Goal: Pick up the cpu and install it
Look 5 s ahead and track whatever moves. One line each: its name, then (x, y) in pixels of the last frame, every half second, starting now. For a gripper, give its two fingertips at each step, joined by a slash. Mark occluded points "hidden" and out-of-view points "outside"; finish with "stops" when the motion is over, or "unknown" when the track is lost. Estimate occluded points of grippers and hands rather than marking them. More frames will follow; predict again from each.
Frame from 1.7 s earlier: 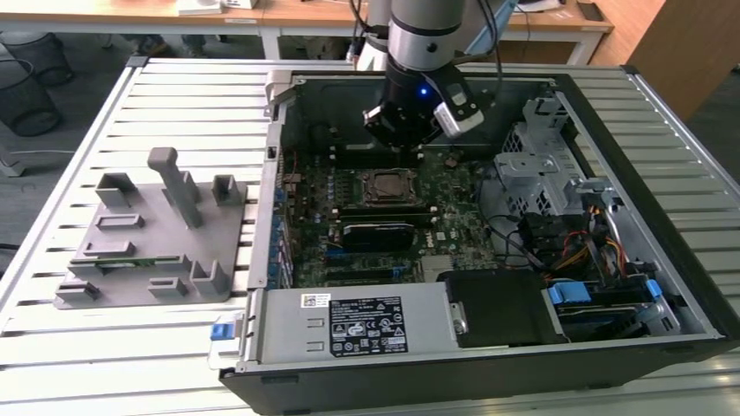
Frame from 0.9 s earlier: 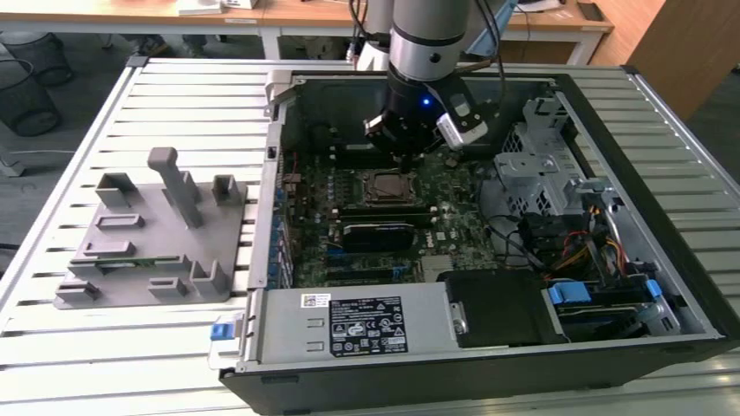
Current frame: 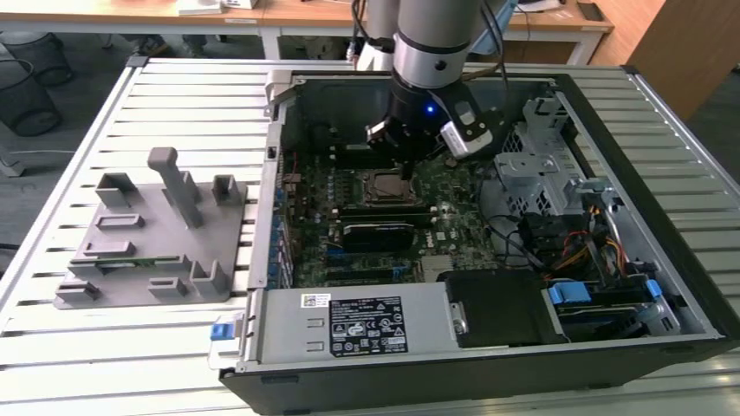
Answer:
gripper: (405, 180)/(404, 180) (403, 184)/(403, 184) (403, 186)/(403, 186) (402, 188)/(401, 188) (401, 189)/(400, 189) (400, 192)/(400, 192) (392, 193)/(391, 193) (388, 195)/(388, 196) (385, 197)/(384, 197) (384, 200)/(383, 200) (383, 202)/(382, 202)

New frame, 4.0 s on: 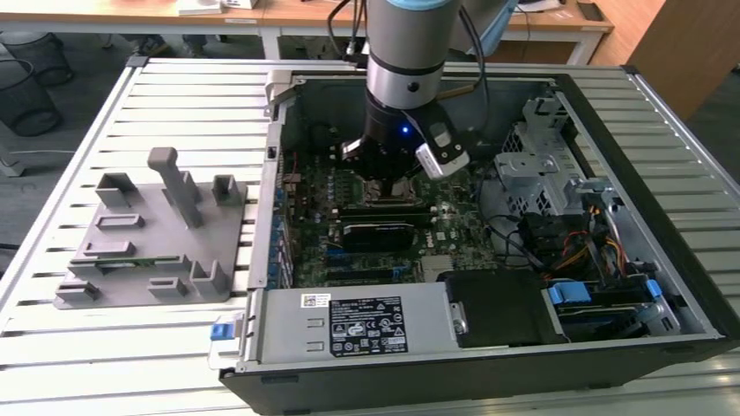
gripper: (385, 197)/(384, 197) (384, 200)/(383, 200) (383, 202)/(382, 202) (381, 205)/(381, 205) (379, 206)/(379, 206) (378, 206)/(378, 206) (377, 205)/(376, 205) (376, 205)/(375, 205) stops

